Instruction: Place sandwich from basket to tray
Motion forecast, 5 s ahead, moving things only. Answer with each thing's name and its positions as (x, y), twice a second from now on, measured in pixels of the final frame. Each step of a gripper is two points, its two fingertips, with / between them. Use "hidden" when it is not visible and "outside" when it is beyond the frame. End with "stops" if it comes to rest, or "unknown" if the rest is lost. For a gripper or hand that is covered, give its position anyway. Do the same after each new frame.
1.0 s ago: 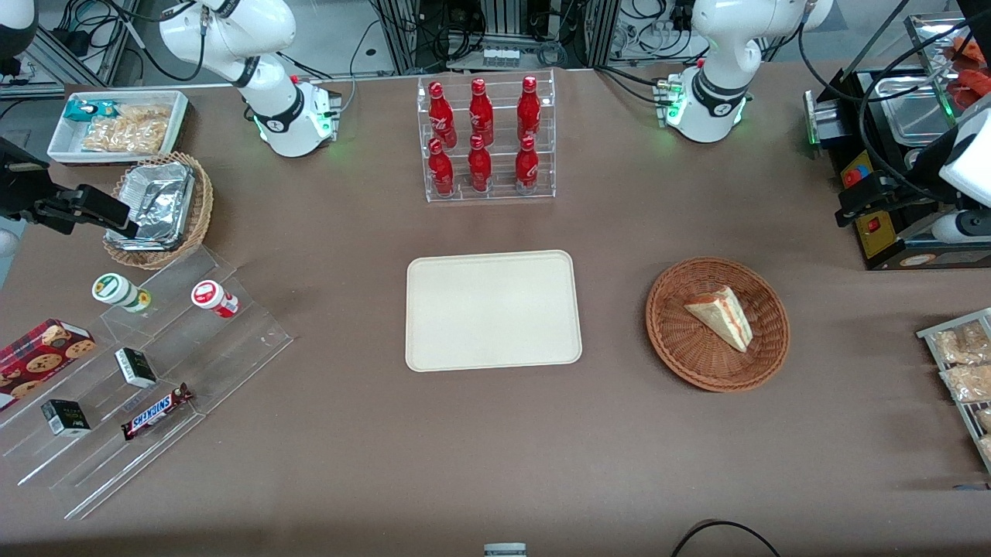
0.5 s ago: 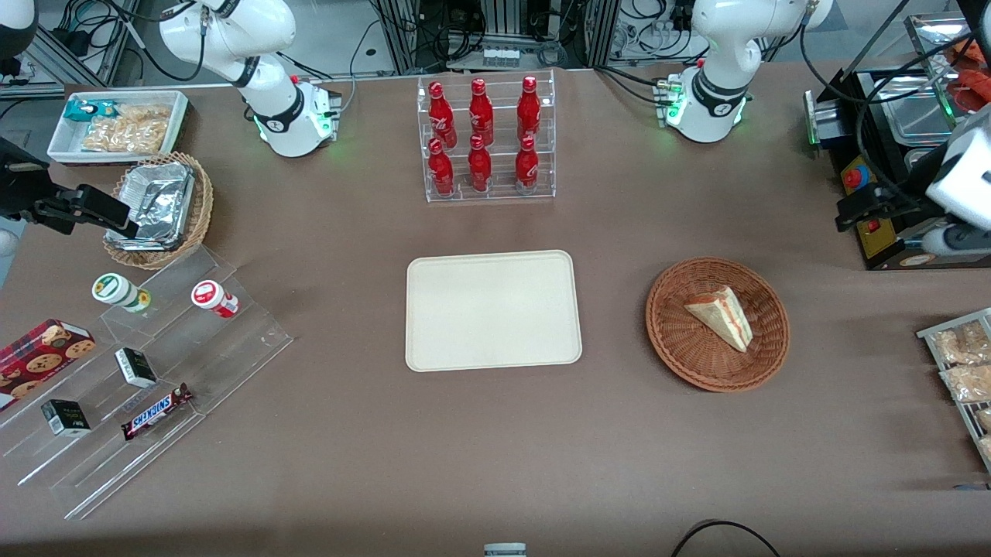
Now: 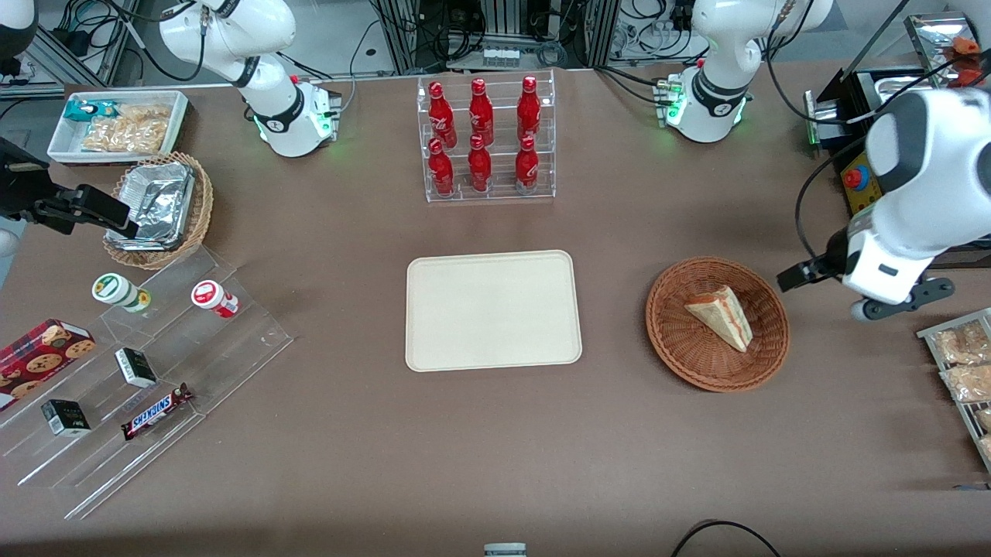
triangular sandwich: (722, 316) (722, 316) (722, 316) (722, 316) (722, 309) (664, 308) (564, 312) (503, 313) (495, 309) stops
gripper: (784, 286)/(831, 270) (738, 310)/(769, 281) (715, 310)/(746, 283) (704, 317)/(728, 296) (728, 304)/(738, 295) (644, 287)/(652, 283) (539, 289)/(546, 288) (497, 295)/(503, 295) (486, 296)/(509, 294) (518, 294)/(565, 283) (676, 268)/(726, 243)

